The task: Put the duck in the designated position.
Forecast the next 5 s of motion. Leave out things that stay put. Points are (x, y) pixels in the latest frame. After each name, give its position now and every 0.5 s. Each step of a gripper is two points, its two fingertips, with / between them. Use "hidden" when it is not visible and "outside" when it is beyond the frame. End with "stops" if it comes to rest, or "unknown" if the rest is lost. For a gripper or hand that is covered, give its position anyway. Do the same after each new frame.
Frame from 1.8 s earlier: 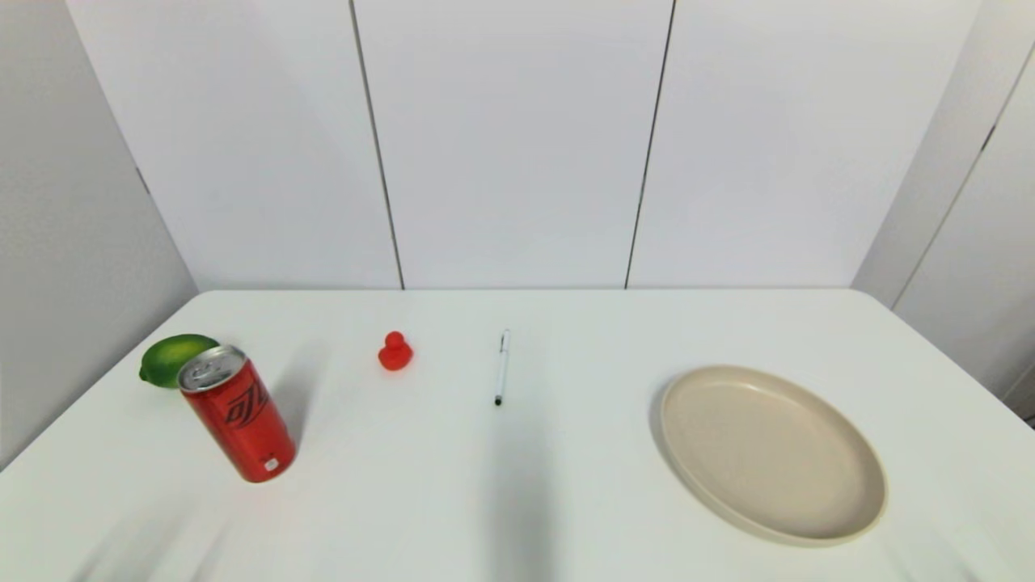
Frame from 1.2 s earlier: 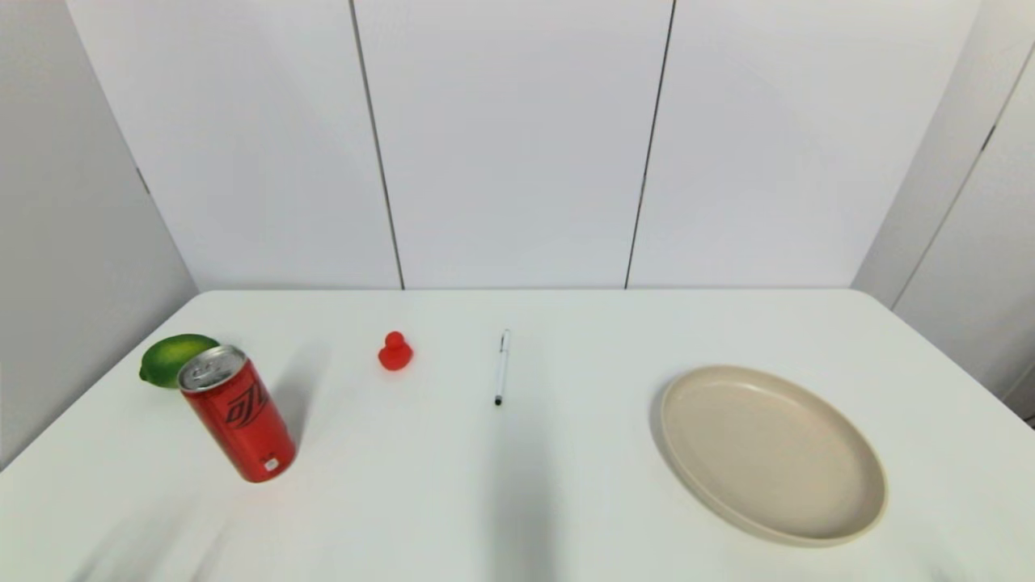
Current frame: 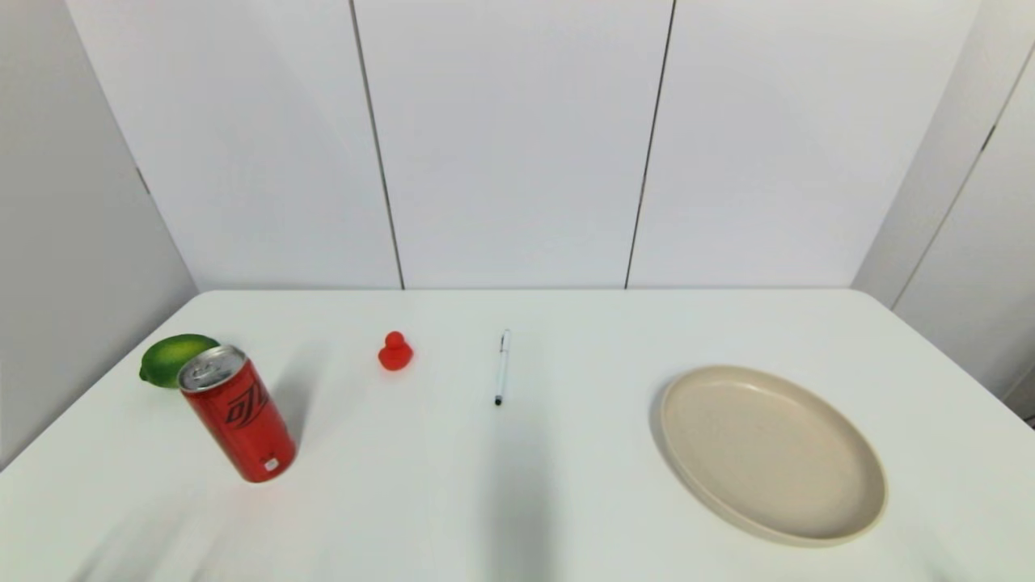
robot's left gripper: outside outside outside outside outside outside outside outside outside outside (98, 61)/(195, 64)

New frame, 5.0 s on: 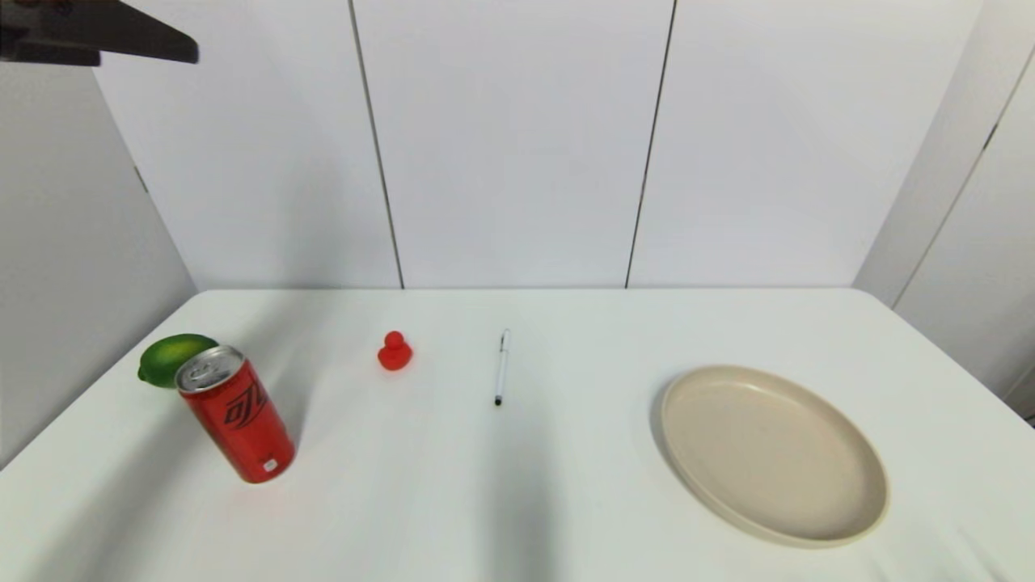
robot's left gripper: (98, 61)/(195, 64) (293, 175)/(380, 185) (337, 242)/(432, 243) (345, 281)/(436, 282) (330, 307)/(415, 312) (355, 330)/(431, 328) (346, 344)/(419, 342) (347, 351)/(419, 349) (354, 352)/(424, 350) (358, 356)/(427, 353) (373, 359)/(417, 356)

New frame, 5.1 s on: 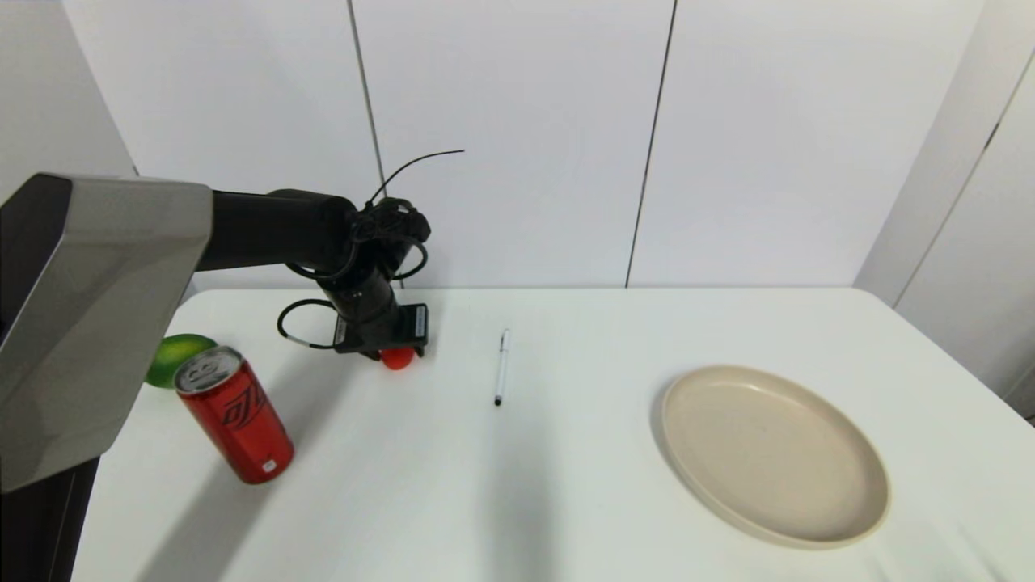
red rubber duck: (396, 351) (446, 360) (450, 360) (450, 359) (450, 359) (450, 359) (450, 359) (450, 359) (450, 359) (446, 356) (375, 296)
robot's left gripper: (374, 358)/(413, 356) (385, 364)/(387, 364) (386, 356)/(388, 356) (373, 341)/(404, 340) (388, 326)/(441, 329) (418, 330)/(462, 357) (414, 349)/(451, 387) (420, 343)/(458, 379) (422, 345)/(461, 381) (430, 353)/(452, 373) (434, 354)/(448, 367)

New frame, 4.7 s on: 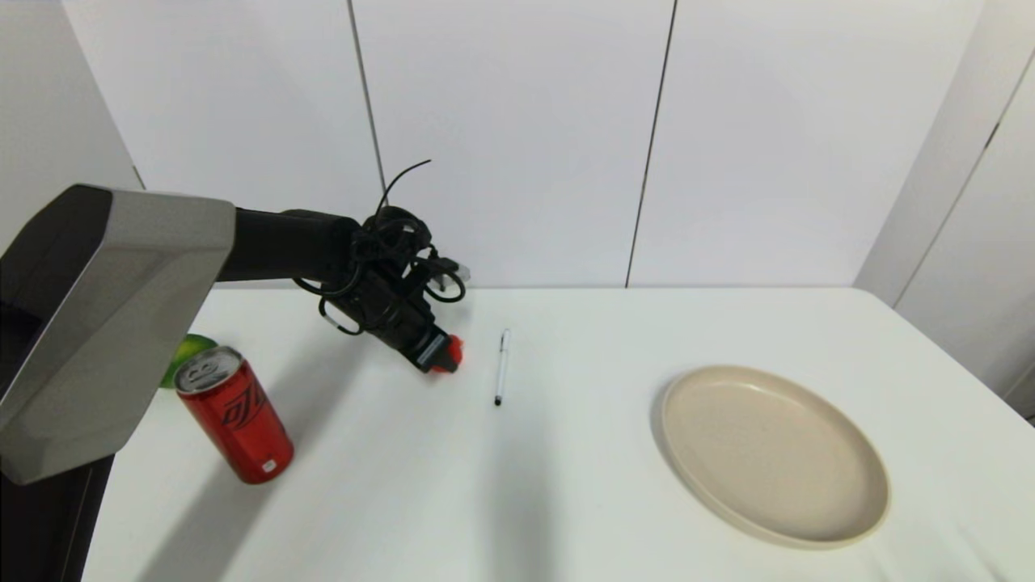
red rubber duck: (445, 354) (340, 268) (235, 181) (137, 100) hidden (49, 399) (89, 433) (122, 446) (136, 445) (147, 443) (157, 442)
robot's left gripper: (433, 356)/(449, 371) (434, 338)/(448, 350) (383, 230)/(403, 241) (85, 99)/(126, 110) outside outside/(19, 368) (71, 455)/(108, 450) (109, 459)/(142, 454) (131, 456)/(160, 451) (132, 448)/(170, 441) (111, 421)/(183, 409)

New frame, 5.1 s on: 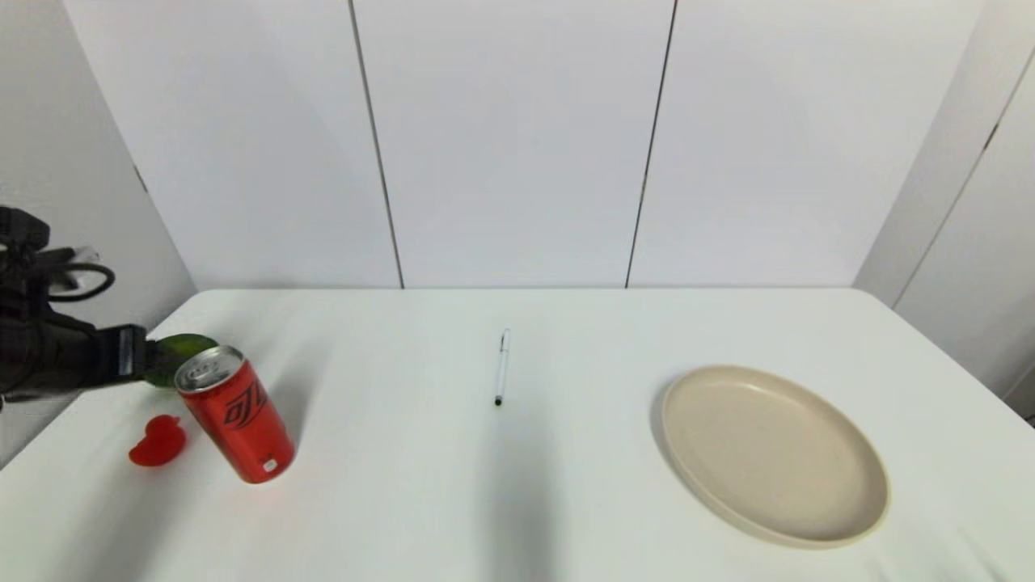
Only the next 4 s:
robot's left gripper: (98, 381)/(176, 369) outside/(51, 96) outside outside outside outside outside stops

